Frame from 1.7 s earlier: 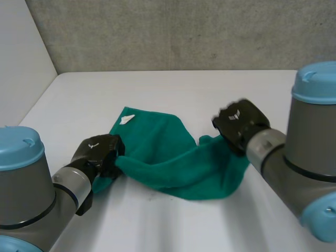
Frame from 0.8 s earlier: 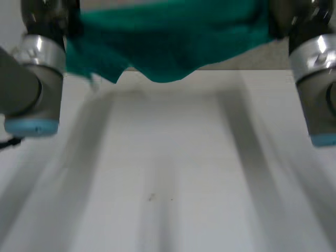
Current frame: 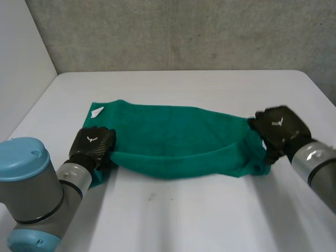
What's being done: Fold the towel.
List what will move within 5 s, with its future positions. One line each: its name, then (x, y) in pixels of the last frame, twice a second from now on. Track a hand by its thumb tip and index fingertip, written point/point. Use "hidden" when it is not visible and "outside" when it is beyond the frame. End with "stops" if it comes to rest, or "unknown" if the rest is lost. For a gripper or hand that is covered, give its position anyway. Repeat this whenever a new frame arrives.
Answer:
green towel: (176, 141) (177, 141) (177, 141) (178, 144) (178, 146) (178, 147) (179, 146) (183, 143) (183, 144) (179, 149) (179, 122)
left robot hand: (113, 164)/(113, 150) (114, 167)/(114, 145) (114, 170)/(114, 141) (103, 177)/(105, 154) (98, 187)/(102, 163) (102, 202)/(109, 165) (106, 197)/(111, 165) (104, 180)/(106, 162) (77, 167)/(81, 156) (53, 149)/(58, 139) (59, 107)/(62, 97)
right robot hand: (268, 161)/(252, 125) (261, 145)/(250, 121) (254, 129)/(247, 118) (294, 123)/(290, 110) (317, 121)/(313, 107) (312, 124)/(308, 111) (311, 126)/(306, 113) (310, 127)/(306, 115) (311, 136)/(306, 124) (306, 139)/(298, 128) (295, 102)/(287, 89)

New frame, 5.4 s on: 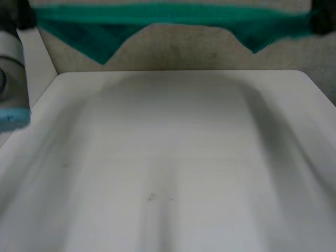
green towel: (171, 24) (177, 135) (184, 142) (187, 134) (188, 135) (188, 135) (213, 140) (182, 140) (180, 140) (187, 142) (173, 147)
left robot hand: (30, 24)/(33, 15) (66, 163)/(68, 152) (71, 144)/(75, 134) (97, 109)/(100, 87) (102, 120)/(106, 78) (98, 150)/(101, 104) (95, 148)/(99, 102) (99, 144)/(103, 96) (122, 136)/(128, 88) (129, 141)/(136, 96) (138, 134)/(145, 87)
right robot hand: (317, 29)/(314, 17) (285, 164)/(269, 144) (289, 146)/(275, 130) (271, 115)/(266, 93) (275, 123)/(270, 89) (282, 154)/(277, 137) (302, 132)/(297, 116) (173, 133)/(154, 111) (199, 145)/(182, 110) (229, 140)/(218, 115) (182, 161)/(161, 126)

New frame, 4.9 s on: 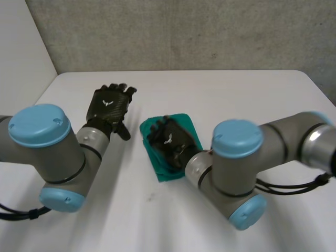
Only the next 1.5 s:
left robot hand: (127, 138)/(134, 90) (158, 147)/(161, 102) (135, 142)/(133, 94) (108, 91)/(105, 33)
right robot hand: (172, 169)/(150, 138) (201, 150)/(184, 111) (228, 128)/(220, 85) (269, 80)/(272, 28)

